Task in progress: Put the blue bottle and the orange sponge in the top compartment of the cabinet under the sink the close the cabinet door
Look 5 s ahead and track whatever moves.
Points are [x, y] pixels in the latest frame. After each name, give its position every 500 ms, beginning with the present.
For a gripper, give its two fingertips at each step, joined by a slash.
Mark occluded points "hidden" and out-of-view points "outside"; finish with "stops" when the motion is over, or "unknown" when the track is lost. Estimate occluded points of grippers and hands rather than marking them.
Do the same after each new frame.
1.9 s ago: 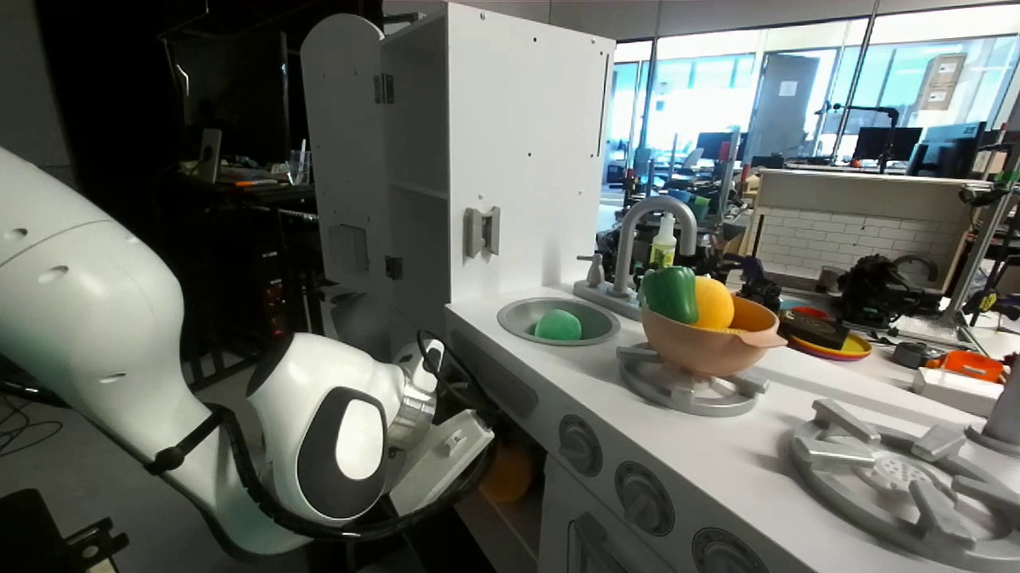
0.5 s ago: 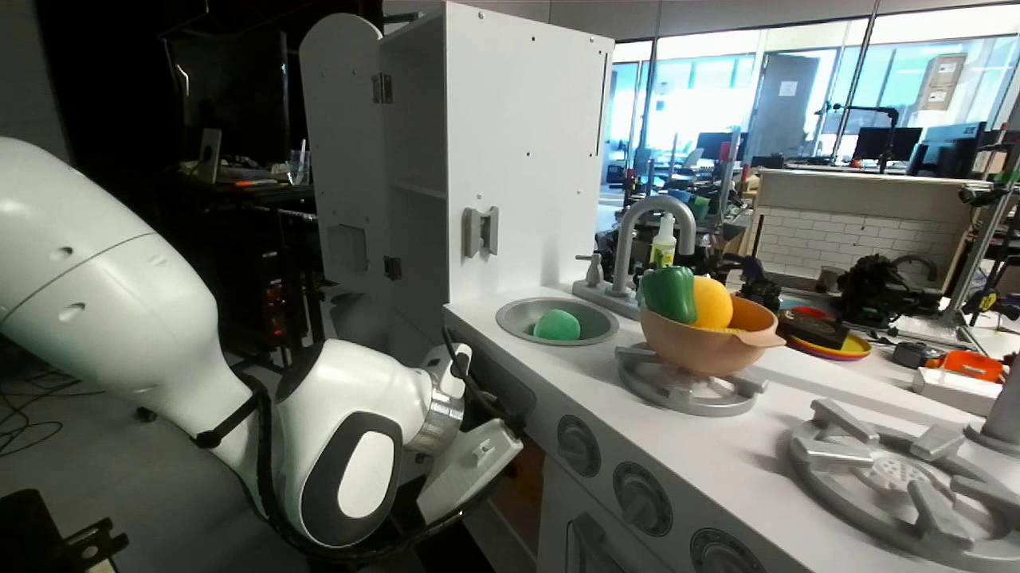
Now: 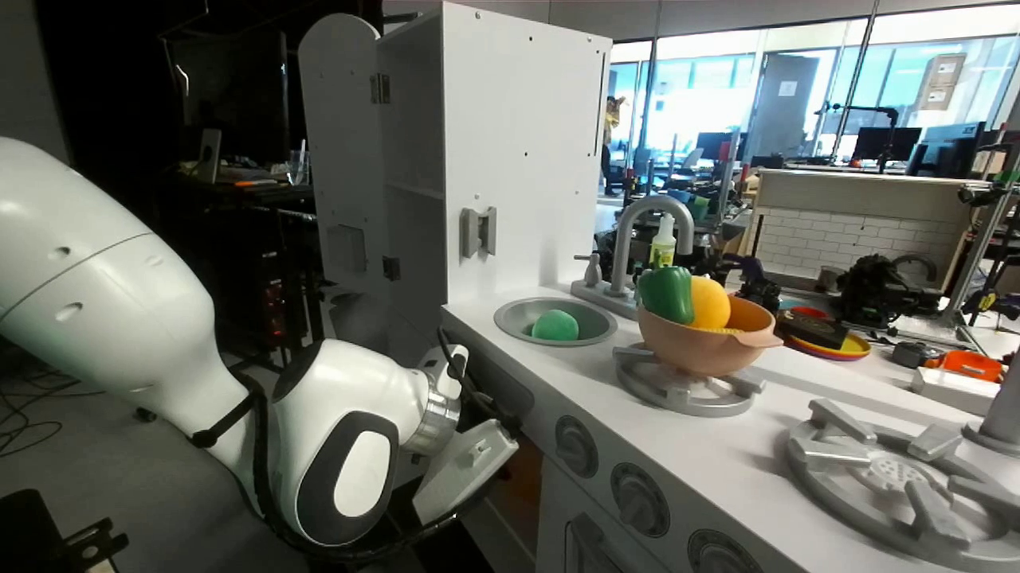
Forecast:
orange sponge: [516, 468] [509, 474] [500, 476] [500, 476] [499, 474] [498, 469] [498, 464] [499, 460] [495, 456] [487, 452] [483, 449]
small white cabinet door: [367, 446] [355, 455] [343, 463] [342, 463] [349, 458] [351, 456] stops
black two-finger gripper: [529, 446]/[497, 489] [517, 446]/[484, 490] [500, 444]/[465, 490] [501, 442]/[465, 490] [484, 457]/[443, 514] [485, 443]/[445, 496] [486, 430]/[447, 478] [486, 417]/[448, 461] [485, 414]/[445, 459] [468, 406]/[424, 454] [449, 394]/[399, 444]

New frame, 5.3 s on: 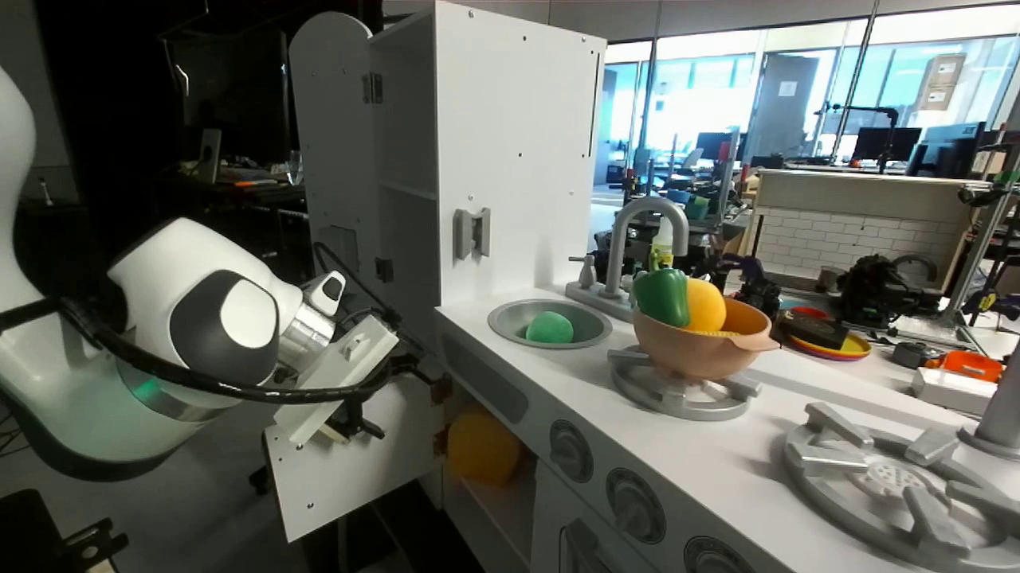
small white cabinet door: [357, 450] [357, 450] [357, 450] [357, 450] [404, 464] [455, 479] [473, 479] [483, 474] stops
black two-finger gripper: [437, 385]/[382, 436] [395, 343]/[339, 405] [328, 315]/[263, 371] [316, 375]/[257, 413] [373, 393]/[313, 431] [435, 409]/[374, 449] [462, 424]/[396, 464] [480, 439]/[409, 479] outside outside outside

